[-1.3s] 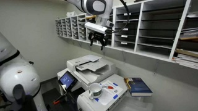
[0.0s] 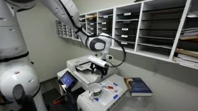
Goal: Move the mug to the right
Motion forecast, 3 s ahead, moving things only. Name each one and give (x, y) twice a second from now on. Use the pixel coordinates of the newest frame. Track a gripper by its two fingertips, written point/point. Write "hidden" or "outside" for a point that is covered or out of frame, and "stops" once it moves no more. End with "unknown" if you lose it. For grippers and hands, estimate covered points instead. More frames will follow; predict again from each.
white and green mug: (95, 91) (95, 91) (95, 91) (97, 90) (99, 90) (103, 90) (108, 91)
gripper: (102, 78)/(93, 74) (103, 91)/(94, 87) (105, 92)/(97, 88) (102, 94)/(99, 92) (101, 93)/(101, 92) (110, 92)/(109, 91) (113, 95)/(112, 94)

